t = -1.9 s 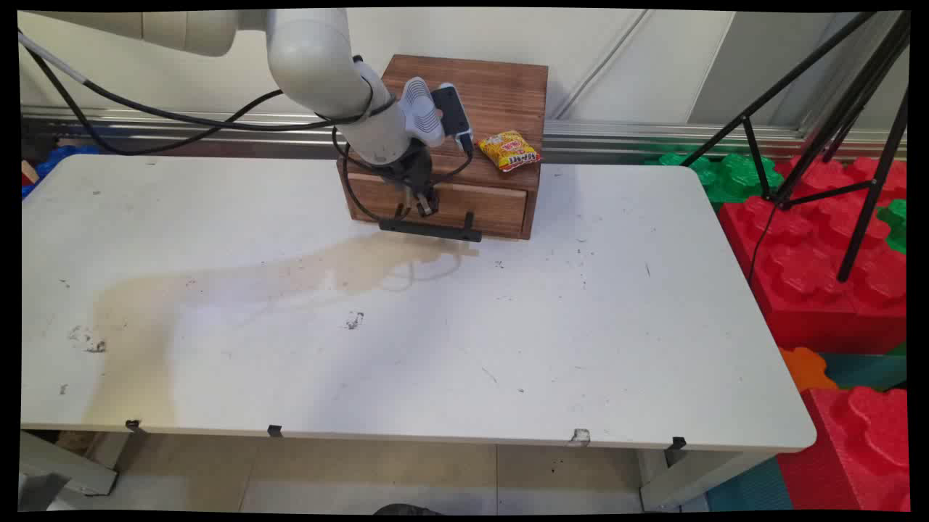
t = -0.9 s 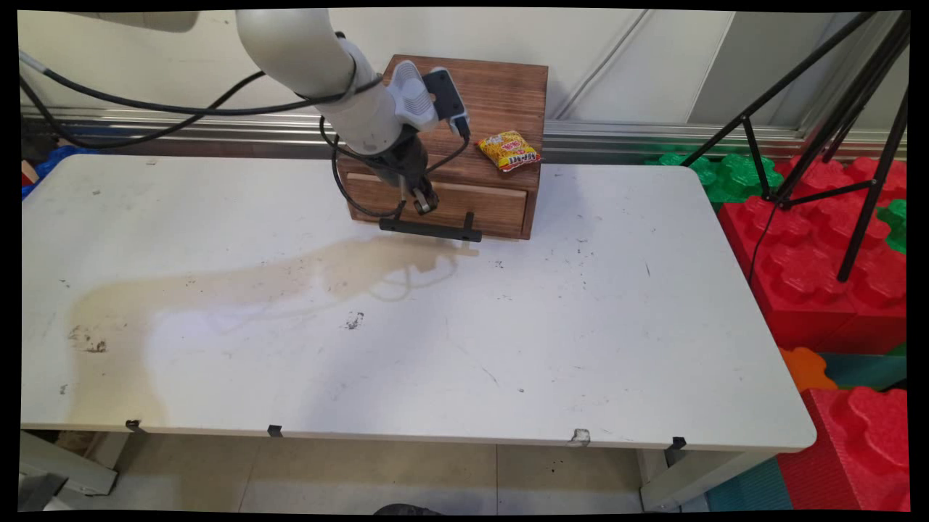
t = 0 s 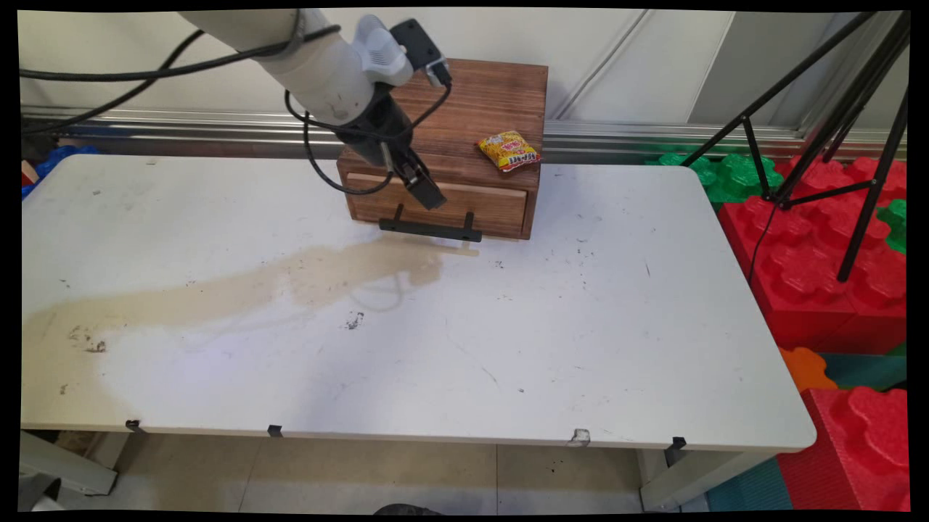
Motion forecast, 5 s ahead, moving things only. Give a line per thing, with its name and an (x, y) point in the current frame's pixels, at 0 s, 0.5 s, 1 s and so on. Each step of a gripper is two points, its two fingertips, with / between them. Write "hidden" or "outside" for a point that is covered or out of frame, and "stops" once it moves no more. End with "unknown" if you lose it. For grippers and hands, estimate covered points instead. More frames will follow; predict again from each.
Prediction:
black two-finger gripper: (437, 204)/(430, 186) (414, 209)/(408, 188) (369, 235)/(365, 212) (332, 266)/(327, 241) (308, 300)/(302, 273) (292, 320)/(287, 291) (285, 326)/(280, 296) (285, 318)/(281, 288) (295, 290)/(291, 264) (328, 259)/(323, 234) (363, 244)/(358, 219)

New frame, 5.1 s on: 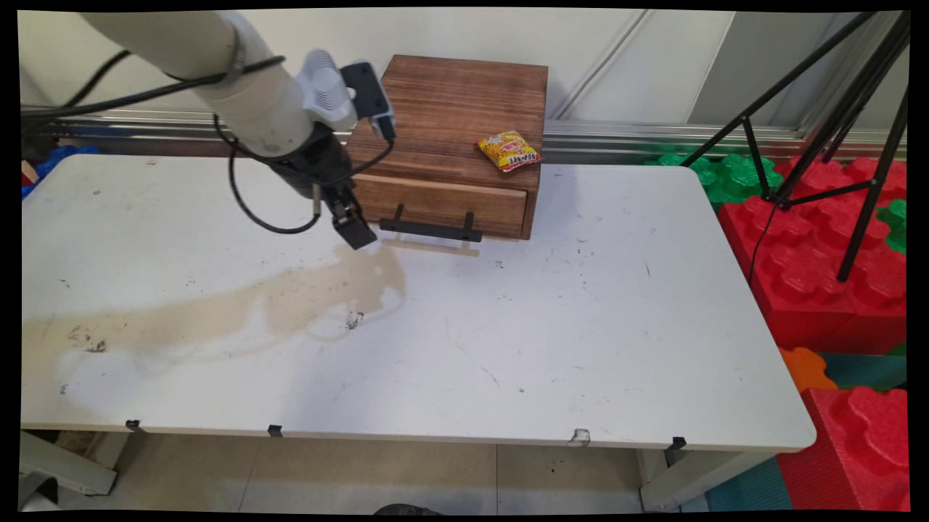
wooden drawer with black handle: (447, 157) (447, 157) (447, 157) (447, 157) (447, 157) (445, 164) (442, 175) (439, 190) (435, 207) (432, 221) (430, 234)
black two-finger gripper: (367, 242)/(363, 218) (392, 247)/(389, 219) (417, 258)/(414, 227) (429, 266)/(427, 232) (434, 277)/(431, 239) (434, 289)/(431, 248) (432, 304)/(429, 261) (426, 325)/(424, 280) (418, 349)/(417, 302) (412, 370)/(411, 320) (405, 390)/(406, 338)

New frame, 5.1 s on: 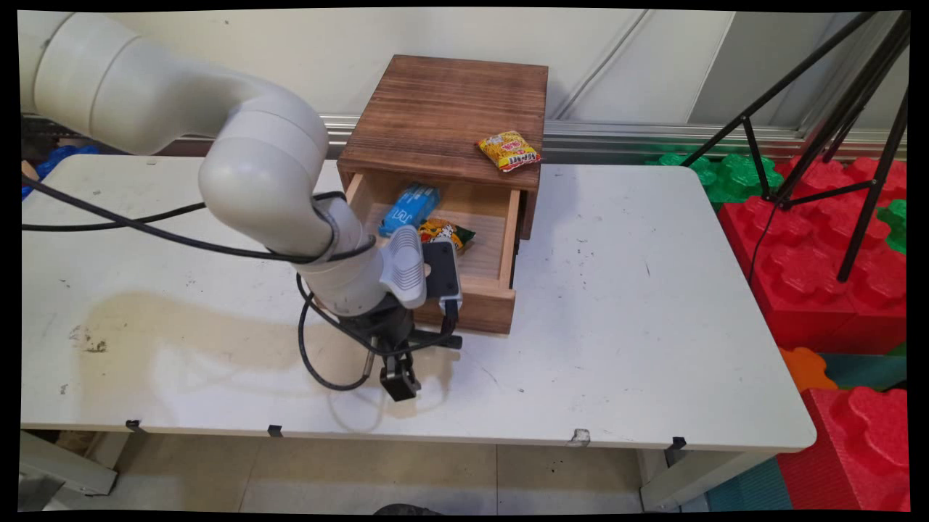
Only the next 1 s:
wooden drawer with black handle: (430, 238) (427, 251) (424, 264)
black two-finger gripper: (404, 396)/(405, 342) (398, 416)/(400, 359) (392, 436)/(395, 376)

